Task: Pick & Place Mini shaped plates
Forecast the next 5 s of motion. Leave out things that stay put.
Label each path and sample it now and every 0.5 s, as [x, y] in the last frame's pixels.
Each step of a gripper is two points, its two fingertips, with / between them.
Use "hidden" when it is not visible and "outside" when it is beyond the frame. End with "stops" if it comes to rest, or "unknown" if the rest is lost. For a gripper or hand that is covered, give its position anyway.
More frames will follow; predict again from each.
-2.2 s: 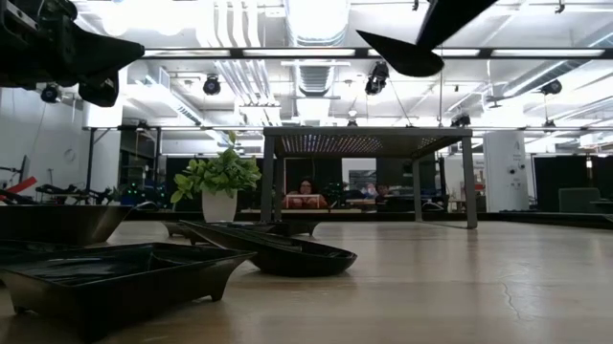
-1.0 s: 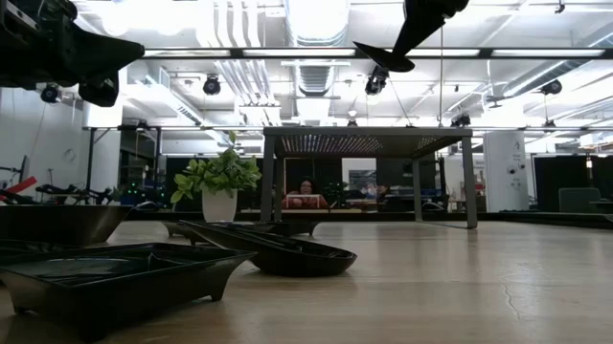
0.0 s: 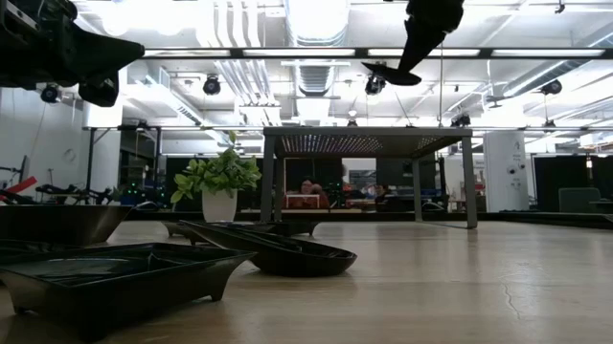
black teardrop-shaped mini plate: [393, 75] [396, 90] [399, 105] [403, 119] [402, 125] stops
robot's right gripper: [399, 76]/[399, 76] [405, 83]/[405, 83] [407, 109]/[407, 109] [408, 117]/[408, 117] [410, 129]/[410, 129] [411, 130]/[410, 129] [402, 111]/[402, 110] [429, 89]/[431, 91] [514, 57]/[516, 63] [572, 86]/[574, 87] outside

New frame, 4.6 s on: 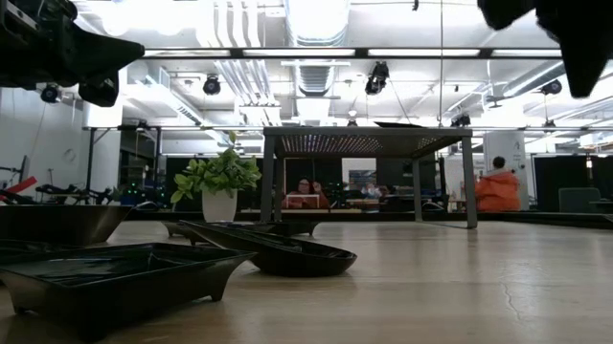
black teardrop-shaped mini plate: hidden hidden hidden hidden hidden hidden hidden [530, 175] [450, 111] [397, 68] [397, 91]
robot's right gripper: [586, 97]/[588, 97] outside outside outside outside outside outside [527, 155]/[527, 155] [438, 91]/[438, 91] [403, 72]/[403, 72] [400, 91]/[400, 91]

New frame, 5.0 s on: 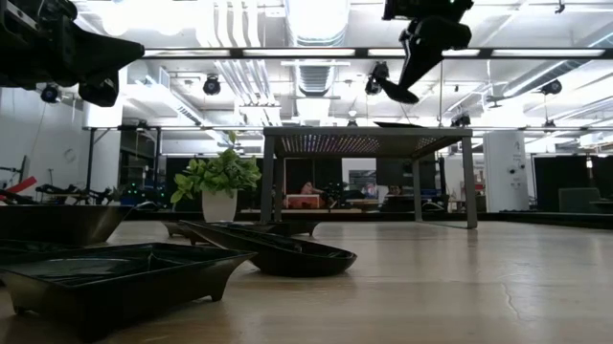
black teardrop-shaped mini plate: [397, 91] [397, 108] [400, 117] [400, 118] [404, 123] stops
robot's right gripper: [400, 91]/[400, 91] [402, 110]/[402, 110] [405, 118]/[405, 118] [405, 119]/[405, 119] [408, 120]/[408, 120] [415, 111]/[415, 110] [439, 121]/[439, 121] [436, 128]/[436, 128] [433, 131]/[433, 131] [429, 131]/[429, 131] [428, 134]/[428, 133]

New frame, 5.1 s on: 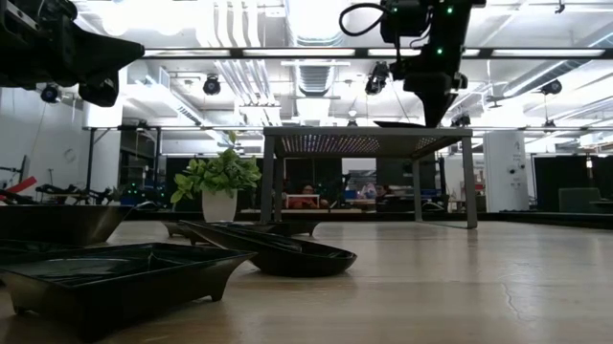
robot's right gripper: [430, 132]/[430, 132] [432, 106]/[432, 106] [410, 68]/[410, 68] [376, 37]/[376, 37] [352, 88]/[352, 88] [278, 138]/[278, 138] [263, 191]/[266, 189] [270, 221]/[272, 217] [279, 240]/[282, 235] stops

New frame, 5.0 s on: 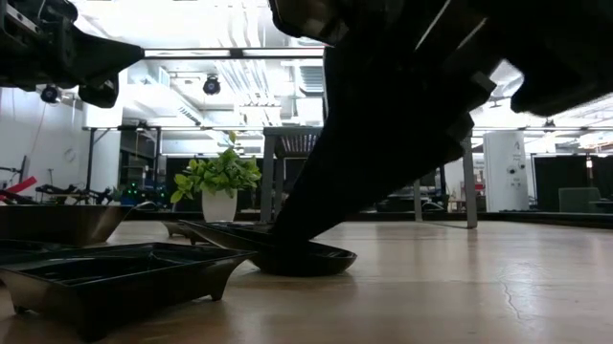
black teardrop-shaped mini plate: [274, 249] [274, 249] [274, 249] [280, 249] [316, 190] [366, 79] [390, 80] [405, 100] [406, 103] [400, 123] [401, 121]
robot's right gripper: [277, 244]/[283, 236] [272, 249]/[279, 242] [291, 268]/[295, 260] [299, 271]/[300, 269] [333, 185]/[333, 184] [385, 58]/[385, 58] [402, 75]/[402, 75] [424, 110]/[424, 110] [421, 103]/[421, 103] [419, 122]/[419, 122] [417, 121]/[417, 121]

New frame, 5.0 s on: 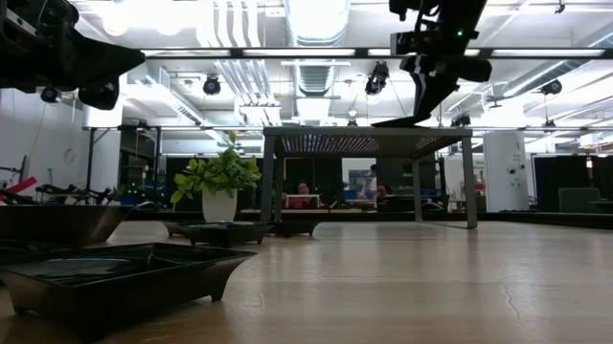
robot's right gripper: [417, 121]/[417, 121] [416, 122]/[414, 120] [415, 120]/[411, 119] [405, 109]/[402, 108] [420, 118]/[420, 118] [418, 127]/[418, 127] [416, 129]/[416, 129] [407, 113]/[407, 113] [386, 86]/[386, 86] [366, 37]/[366, 37] [358, 62]/[358, 62]

